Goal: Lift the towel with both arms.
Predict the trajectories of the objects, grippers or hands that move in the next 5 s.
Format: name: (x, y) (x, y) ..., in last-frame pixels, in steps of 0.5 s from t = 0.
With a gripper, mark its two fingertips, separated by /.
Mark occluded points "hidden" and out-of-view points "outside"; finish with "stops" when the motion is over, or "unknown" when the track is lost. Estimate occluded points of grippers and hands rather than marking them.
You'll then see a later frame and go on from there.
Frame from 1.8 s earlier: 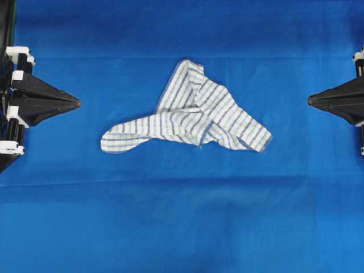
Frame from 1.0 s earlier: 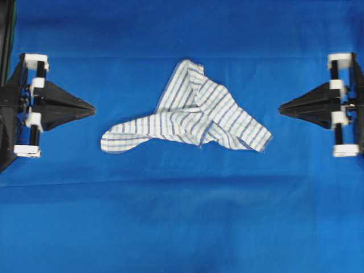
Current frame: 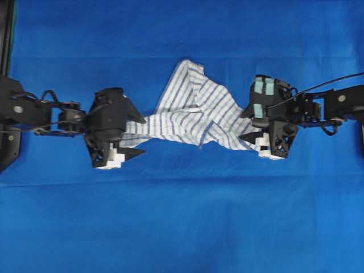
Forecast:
blue-striped white towel: (191, 115) (191, 114) (191, 113) (188, 109) (183, 77) (182, 58) (184, 70) (191, 115) (196, 115) stops
robot's left gripper: (149, 118)/(147, 155) (150, 121)/(151, 140) (150, 127)/(150, 132) (150, 114)/(150, 120) (131, 63)/(131, 70) (117, 38)/(118, 46) (132, 35)/(132, 66) (132, 28)/(133, 85) (154, 80)/(152, 124) (163, 104)/(161, 140) (164, 114)/(162, 147)
robot's right gripper: (240, 143)/(243, 111) (235, 142)/(238, 115) (235, 134)/(236, 122) (234, 117)/(235, 104) (242, 66)/(245, 49) (251, 45)/(254, 25) (249, 52)/(254, 21) (248, 66)/(256, 12) (241, 109)/(246, 68) (224, 129)/(229, 94) (221, 138)/(225, 106)

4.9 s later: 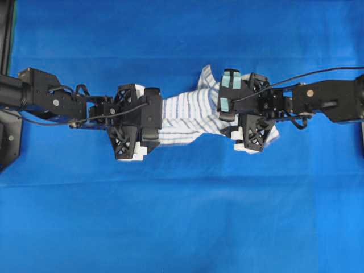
blue-striped white towel: (197, 114) (198, 114) (198, 112) (195, 107) (191, 82) (190, 68) (190, 70) (197, 87) (207, 107) stops
robot's left gripper: (164, 114)/(162, 147) (163, 118)/(162, 144) (160, 127)/(160, 130) (157, 113)/(157, 117) (147, 83)/(147, 88) (142, 56)/(142, 61) (140, 55)/(140, 62) (133, 27)/(133, 80) (157, 70)/(157, 113) (174, 99)/(174, 134) (177, 110)/(177, 142)
robot's right gripper: (221, 137)/(225, 104) (221, 137)/(224, 107) (222, 127)/(223, 117) (225, 107)/(227, 95) (240, 71)/(242, 55) (251, 45)/(253, 27) (250, 46)/(253, 28) (247, 64)/(256, 9) (250, 98)/(257, 55) (250, 125)/(256, 89) (253, 139)/(257, 106)

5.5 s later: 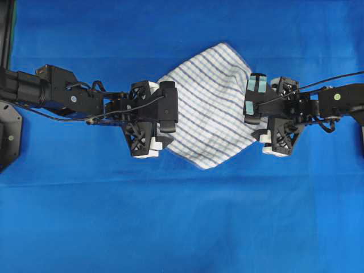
blue-striped white towel: (208, 107) (210, 109) (206, 107) (198, 91) (191, 69) (186, 61) (192, 83) (201, 111) stops
robot's left gripper: (176, 112)/(176, 143) (170, 128)/(170, 131) (164, 120)/(164, 123) (156, 89)/(156, 93) (134, 49)/(134, 54) (131, 41)/(131, 50) (121, 11)/(122, 66) (144, 64)/(142, 108) (160, 103)/(156, 139) (166, 119)/(162, 151) (167, 123)/(163, 153)
robot's right gripper: (252, 140)/(257, 108) (253, 129)/(255, 119) (246, 118)/(248, 107) (248, 85)/(251, 72) (248, 39)/(251, 22) (248, 31)/(251, 12) (241, 52)/outside (245, 85)/(254, 39) (236, 131)/(240, 92) (232, 153)/(233, 118) (231, 158)/(231, 124)

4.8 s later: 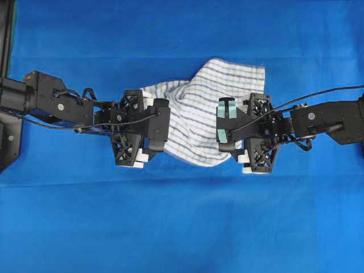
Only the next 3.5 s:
blue-striped white towel: (201, 111) (202, 111) (202, 111) (185, 126) (174, 89) (169, 71) (173, 71) (192, 102)
robot's left gripper: (167, 123)/(163, 154) (166, 133)/(164, 143) (162, 134)/(161, 137) (156, 113)/(155, 117) (126, 74)/(126, 79) (111, 45)/(110, 51) (116, 29)/(114, 62) (116, 22)/(112, 86)
robot's right gripper: (231, 158)/(231, 124) (231, 149)/(231, 137) (226, 145)/(226, 133) (227, 120)/(228, 105) (236, 69)/(239, 50) (246, 37)/(250, 15) (251, 42)/(258, 2) (246, 58)/outside

